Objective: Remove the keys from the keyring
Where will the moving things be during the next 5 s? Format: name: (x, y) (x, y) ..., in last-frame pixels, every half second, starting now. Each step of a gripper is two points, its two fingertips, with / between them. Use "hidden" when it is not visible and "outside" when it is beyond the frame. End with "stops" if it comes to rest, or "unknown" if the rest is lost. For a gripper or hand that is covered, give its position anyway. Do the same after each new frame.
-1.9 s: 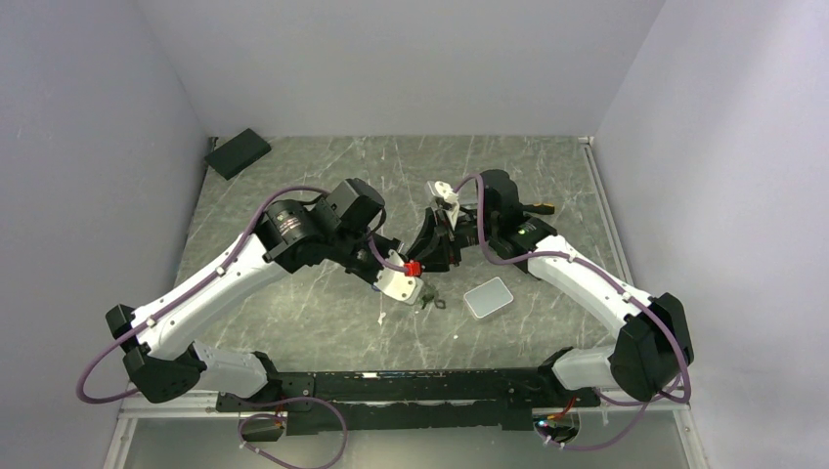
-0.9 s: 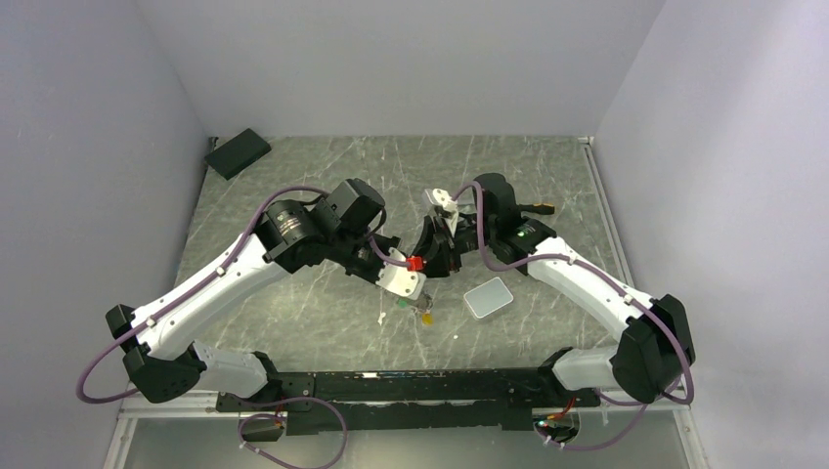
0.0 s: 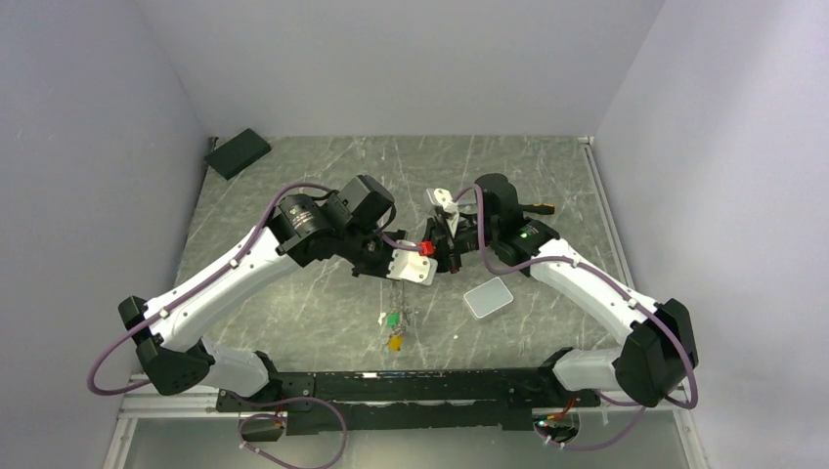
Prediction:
large metal keyring with coloured keys: (399, 307) (402, 307) (409, 307) (408, 310) (406, 316) (407, 317) (408, 310) (409, 289) (404, 282) (398, 275) (399, 277)
robot's left gripper: (396, 268)/(396, 268) (387, 274)/(387, 274) (389, 283)/(389, 283) (395, 286)/(395, 286) (395, 292)/(395, 292) (396, 300)/(396, 300) (396, 295)/(396, 295) (397, 277)/(397, 277) (401, 263)/(401, 263) (397, 256)/(397, 256) (388, 259)/(388, 259)
robot's right gripper: (404, 271)/(404, 271) (408, 272)/(408, 272) (410, 276)/(410, 276) (413, 281)/(412, 281) (415, 294)/(415, 293) (416, 294)/(415, 293) (413, 283)/(406, 267) (413, 286)/(407, 251) (401, 267)/(400, 242) (399, 255)/(399, 254) (399, 260)/(399, 260)

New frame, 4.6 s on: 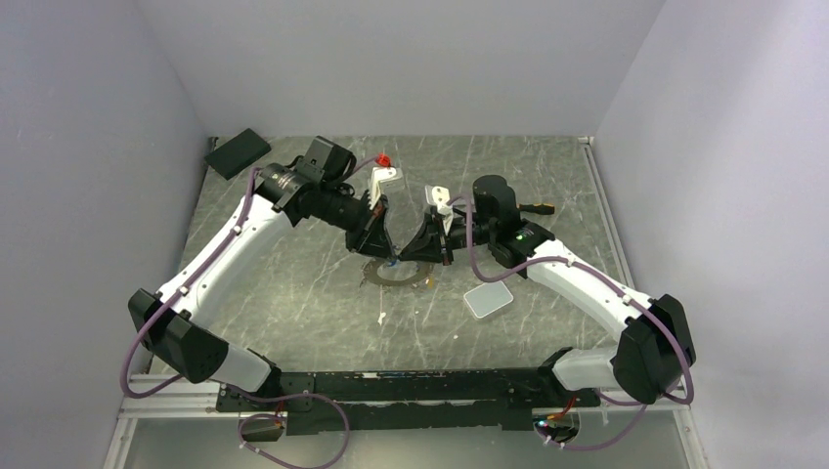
large metal keyring with coloured keys: (398, 273) (399, 278) (398, 281) (399, 284) (392, 292) (397, 293) stops
robot's left gripper: (396, 258)/(396, 258) (389, 261)/(389, 261) (391, 269)/(391, 269) (391, 276)/(391, 276) (392, 275)/(392, 275) (395, 278)/(395, 278) (398, 276)/(398, 276) (397, 274)/(397, 274) (396, 274)/(396, 274) (391, 271)/(391, 271) (388, 270)/(388, 270)
robot's right gripper: (399, 256)/(399, 256) (400, 261)/(400, 261) (400, 263)/(400, 262) (402, 262)/(401, 262) (407, 268)/(404, 253) (404, 264)/(401, 251) (402, 270)/(398, 259) (404, 278)/(399, 265) (401, 269)/(401, 268) stops

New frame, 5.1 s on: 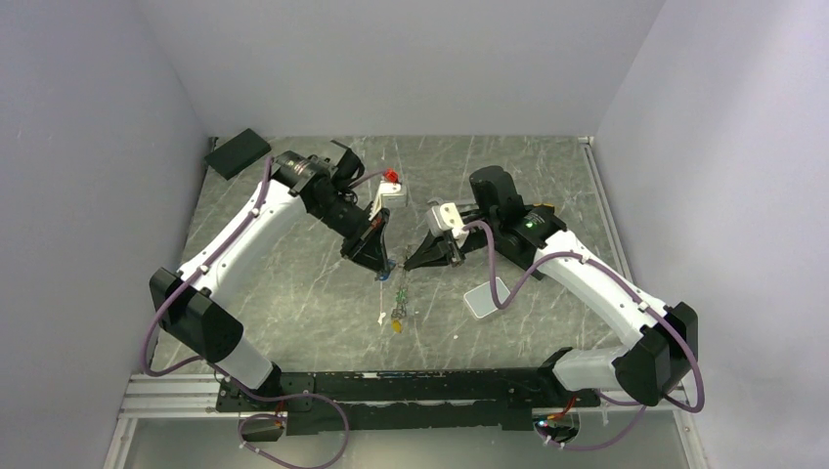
large metal keyring with coloured keys: (400, 295) (403, 298) (405, 285) (399, 271) (396, 265) (396, 266) (396, 264) (398, 262) (396, 261) (392, 274) (401, 279)
robot's left gripper: (388, 272)/(388, 272) (390, 281)/(390, 281) (385, 262)/(386, 279) (366, 210)/(372, 229) (380, 229)/(380, 236) (385, 229)/(384, 235) (389, 230)/(388, 235) (391, 232)/(390, 235) (389, 231)/(389, 231) (388, 249)/(388, 249) (392, 253)/(392, 253)
robot's right gripper: (404, 267)/(404, 267) (404, 265)/(404, 265) (402, 258)/(402, 258) (399, 242)/(399, 241) (398, 233)/(398, 233) (397, 234)/(397, 233) (396, 232)/(396, 231) (394, 228)/(394, 228) (395, 232)/(395, 229) (397, 231)/(395, 220) (396, 257)/(394, 249)

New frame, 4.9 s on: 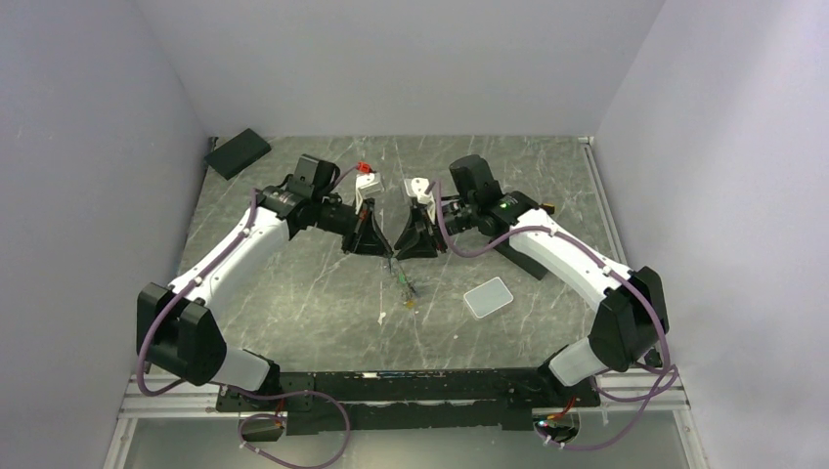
large metal keyring with coloured keys: (402, 279) (400, 285) (400, 279) (395, 274) (399, 273) (408, 270) (401, 259) (396, 256) (397, 261) (398, 265) (397, 271)
robot's left gripper: (392, 253)/(392, 253) (393, 256)/(393, 256) (391, 250)/(392, 254) (392, 248)/(392, 248) (393, 247)/(393, 247) (397, 252)/(398, 253) (385, 247)/(385, 250) (387, 230)/(387, 233) (390, 230)/(390, 234) (391, 232)/(391, 232) (388, 237)/(388, 237)
robot's right gripper: (396, 257)/(394, 249) (394, 254)/(394, 253) (396, 247)/(396, 246) (396, 242)/(396, 242) (397, 238)/(397, 238) (398, 234)/(398, 233) (399, 225)/(399, 225) (399, 225)/(399, 225) (396, 225)/(396, 225) (394, 225)/(394, 225) (394, 223)/(394, 214)

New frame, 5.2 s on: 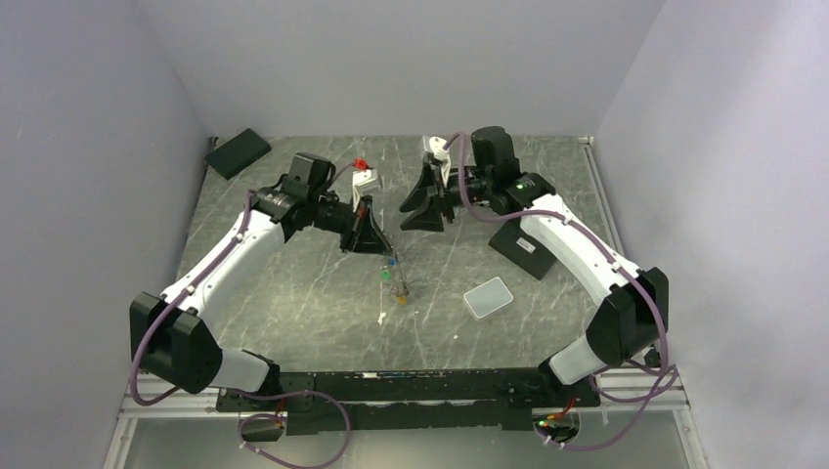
large metal keyring with coloured keys: (395, 275) (395, 285) (403, 291) (402, 287) (398, 281) (394, 273) (400, 264) (405, 261) (400, 254) (399, 239) (397, 253)
robot's left gripper: (391, 250)/(391, 250) (394, 259)/(394, 259) (395, 262)/(395, 262) (393, 261)/(394, 262) (388, 242)/(389, 249) (390, 241)/(390, 248) (389, 242)/(389, 242) (391, 236)/(391, 236) (397, 238)/(397, 240) (382, 227)/(383, 230) (386, 222)/(386, 225)
robot's right gripper: (400, 227)/(399, 211) (401, 264)/(398, 250) (398, 265)/(396, 256) (396, 260)/(396, 259) (399, 243)/(399, 242) (394, 240)/(394, 240) (393, 236)/(393, 236) (396, 221)/(396, 221) (395, 219)/(395, 219) (397, 212)/(398, 212) (396, 212)/(396, 212)

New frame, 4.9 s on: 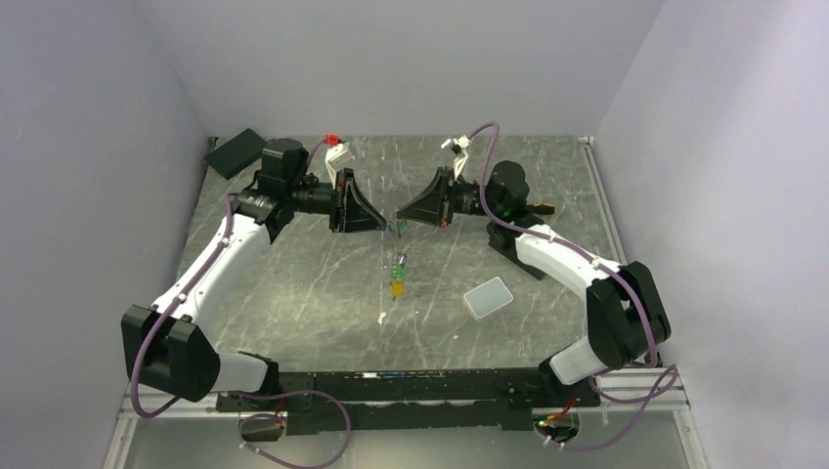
large metal keyring with coloured keys: (398, 253) (394, 254) (393, 257) (393, 271) (401, 285) (407, 295) (409, 298) (409, 300) (408, 299) (404, 292) (404, 289)
robot's left gripper: (385, 223)/(386, 225) (388, 219)/(389, 223) (389, 222)/(389, 222) (386, 243)/(386, 243) (400, 263)/(400, 263) (402, 269)/(402, 269) (406, 272)/(406, 272) (407, 273)/(407, 273) (402, 263)/(402, 266) (388, 252)/(391, 263) (392, 250)/(393, 264)
robot's right gripper: (397, 212)/(397, 212) (391, 215)/(391, 214) (391, 217)/(391, 217) (400, 233)/(401, 224) (405, 266)/(404, 255) (407, 272)/(406, 261) (407, 272)/(406, 267) (409, 272)/(409, 270) (408, 270)/(408, 270) (405, 262)/(405, 261) (400, 256)/(400, 255)

